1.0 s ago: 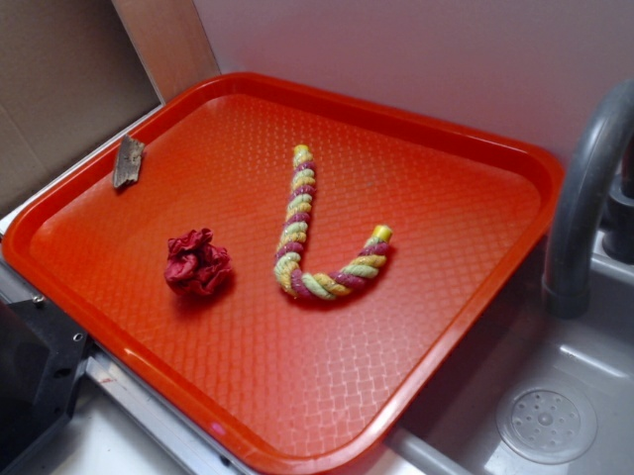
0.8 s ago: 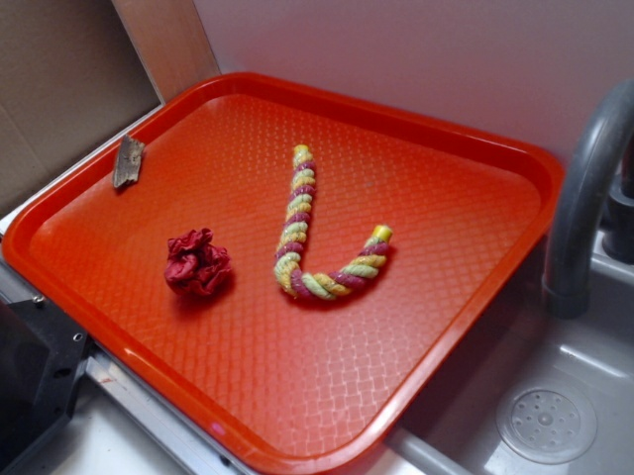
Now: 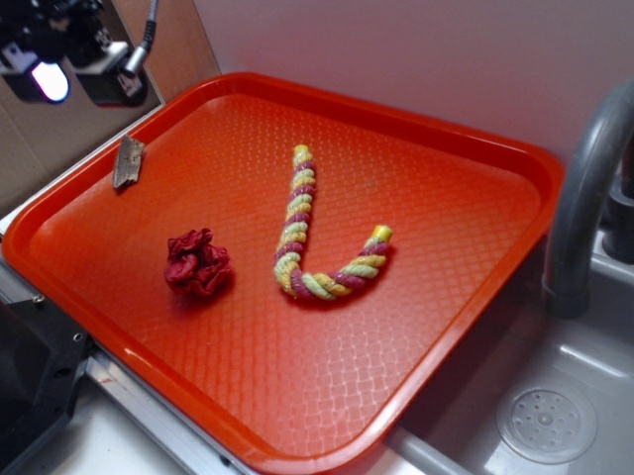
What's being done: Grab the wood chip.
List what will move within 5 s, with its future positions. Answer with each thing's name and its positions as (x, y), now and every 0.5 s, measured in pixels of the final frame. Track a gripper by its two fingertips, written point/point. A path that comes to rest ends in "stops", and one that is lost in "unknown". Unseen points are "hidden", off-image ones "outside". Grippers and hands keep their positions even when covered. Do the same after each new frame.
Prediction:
brown wood chip: (128, 162) (128, 162) (128, 161) (146, 154) (151, 152) (145, 150) (144, 149) (149, 148) (158, 144) (171, 137) (172, 138)
black robot gripper: (55, 97)/(97, 100) (64, 145)/(111, 140) (113, 179)/(161, 179) (140, 165)/(187, 166) (145, 166)/(192, 163) (122, 175)/(170, 164) (116, 169)/(164, 155) (130, 162)/(177, 149) (144, 155)/(191, 143) (159, 150)/(191, 144) (160, 150)/(188, 146)

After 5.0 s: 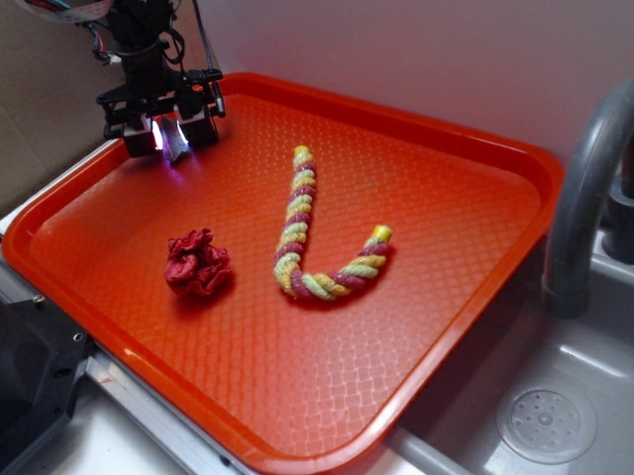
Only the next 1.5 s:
brown wood chip: (172, 138) (170, 147) (161, 194) (138, 140)
black robot gripper: (160, 150)/(188, 146) (156, 156)/(182, 155) (149, 189)/(167, 200) (127, 136)/(144, 146)

